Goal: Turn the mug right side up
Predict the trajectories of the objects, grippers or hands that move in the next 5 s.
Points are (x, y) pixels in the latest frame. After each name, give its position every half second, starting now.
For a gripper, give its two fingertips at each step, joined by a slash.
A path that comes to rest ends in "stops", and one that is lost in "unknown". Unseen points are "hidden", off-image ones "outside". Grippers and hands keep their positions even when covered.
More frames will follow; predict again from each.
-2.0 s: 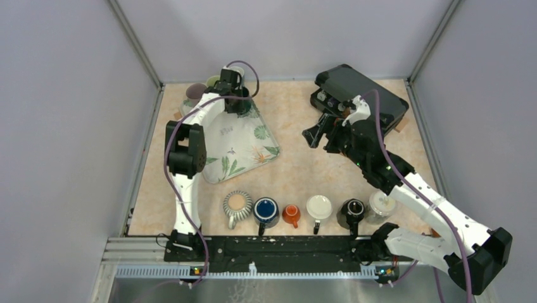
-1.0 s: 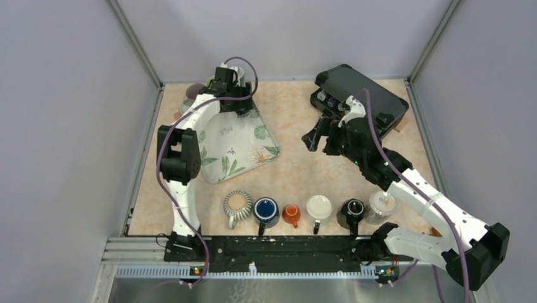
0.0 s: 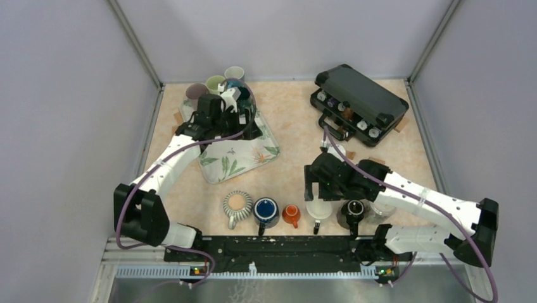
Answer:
white ribbed mug with black handle: (319, 208) (319, 208) (319, 208) (317, 193) (313, 167) (312, 159) (312, 159) (311, 158) (310, 157) (310, 157) (300, 144)
robot's left gripper: (242, 133)/(261, 133) (245, 136)/(263, 137) (245, 135)/(263, 136) (245, 135)/(263, 136) (244, 135)/(262, 136) (244, 135)/(262, 136) (244, 135)/(262, 136) (244, 135)/(262, 136) (246, 135)/(263, 136) (248, 138)/(265, 137) (252, 144)/(267, 139)
robot's right gripper: (306, 195)/(333, 194) (305, 212)/(333, 213) (307, 215)/(334, 216) (309, 198)/(332, 200) (301, 164)/(325, 162) (301, 159)/(326, 157) (305, 171)/(320, 168) (306, 169)/(314, 168) (307, 169)/(312, 168) (309, 169)/(312, 168) (303, 164)/(306, 164)

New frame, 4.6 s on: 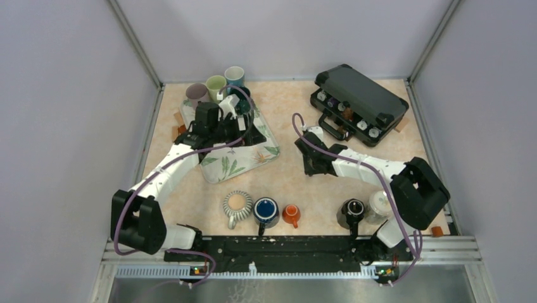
white ribbed mug with black handle: (310, 157) (296, 140) (282, 123) (269, 110) (260, 101) (258, 98) (260, 98) (262, 100) (263, 102) (254, 104) (231, 104)
robot's left gripper: (249, 140)/(265, 138) (253, 143)/(267, 138) (255, 142)/(265, 134) (257, 133)/(261, 125) (261, 124)/(261, 118) (263, 122)/(263, 119) (265, 121)/(265, 119) (266, 122)/(266, 121) (264, 122)/(265, 121) (255, 124)/(257, 123) (230, 122)/(233, 121)
robot's right gripper: (309, 169)/(312, 168) (299, 161)/(302, 161) (284, 140)/(286, 140) (269, 118)/(271, 119) (261, 114)/(262, 115) (259, 113)/(260, 114) (261, 113)/(261, 114) (262, 115)/(263, 116) (262, 118)/(267, 121) (262, 124)/(273, 130) (274, 128)/(290, 132)

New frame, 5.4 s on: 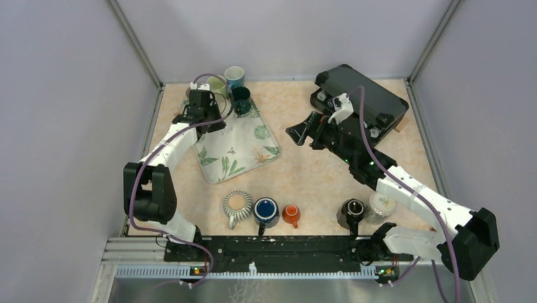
glossy black mug: (351, 214) (351, 214) (351, 214) (351, 214) (351, 214) (351, 214) (351, 214) (351, 214) (351, 214) (346, 210) (323, 196)
robot's left gripper: (220, 125)/(223, 124) (219, 123)/(222, 122) (220, 124)/(223, 124) (220, 121)/(225, 120) (216, 117)/(232, 113) (219, 117)/(240, 112) (247, 135)/(266, 135) (250, 136)/(268, 139) stops
robot's right gripper: (287, 129)/(306, 131) (292, 133)/(312, 134) (293, 133)/(314, 134) (294, 134)/(314, 135) (294, 136)/(314, 136) (300, 145)/(322, 147) (319, 167)/(344, 171) (330, 193)/(359, 195) (337, 217)/(366, 219) (330, 214)/(357, 218) (306, 190)/(331, 192)

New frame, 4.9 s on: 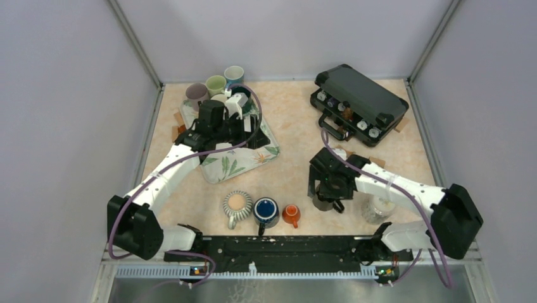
glossy black mug: (326, 197) (307, 188) (307, 188) (307, 185) (310, 177) (309, 173) (308, 173) (307, 168) (306, 163) stops
robot's right gripper: (312, 195)/(338, 197) (293, 178)/(317, 178) (299, 188)/(321, 177) (305, 196)/(326, 182) (301, 174)/(325, 169) (295, 167)/(319, 164) (305, 180)/(328, 172) (307, 179)/(329, 172) (295, 159)/(317, 158) (301, 172)/(320, 168) (298, 171)/(307, 169)

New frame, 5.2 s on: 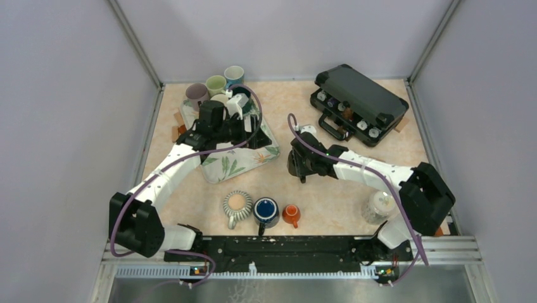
glossy black mug: (300, 162) (300, 162) (300, 161) (300, 160) (297, 152) (289, 133) (276, 113) (271, 105) (270, 104) (273, 105) (273, 109)
robot's left gripper: (255, 139)/(271, 141) (255, 140)/(271, 141) (255, 140)/(271, 142) (257, 145)/(273, 144) (260, 144)/(273, 141) (263, 144)/(274, 138) (266, 138)/(271, 130) (269, 127)/(268, 122) stops
robot's right gripper: (299, 169)/(306, 168) (299, 170)/(306, 168) (300, 169)/(305, 168) (302, 167)/(304, 167) (302, 157)/(304, 157) (291, 140)/(293, 140) (278, 123)/(280, 123) (272, 117)/(273, 118) (272, 116)/(273, 117) (273, 119)/(274, 120) (272, 123)/(280, 127)

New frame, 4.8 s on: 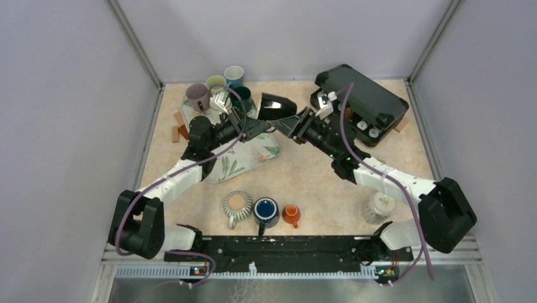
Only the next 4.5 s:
glossy black mug: (277, 108) (264, 110) (235, 116) (205, 120) (198, 119) stops
robot's left gripper: (270, 124)/(270, 123) (262, 126)/(264, 124) (233, 127)/(237, 126) (205, 134)/(209, 132) (196, 132)/(199, 131) (199, 128)/(203, 127) (202, 124)/(205, 123) (200, 122)/(207, 119) (193, 120)/(212, 112) (201, 113)/(221, 106)
robot's right gripper: (272, 122)/(277, 125) (272, 127)/(285, 132) (278, 134)/(295, 138) (285, 134)/(305, 136) (289, 135)/(309, 135) (292, 135)/(311, 136) (292, 136)/(312, 137) (292, 137)/(312, 138) (293, 142)/(314, 143) (303, 153)/(326, 155)

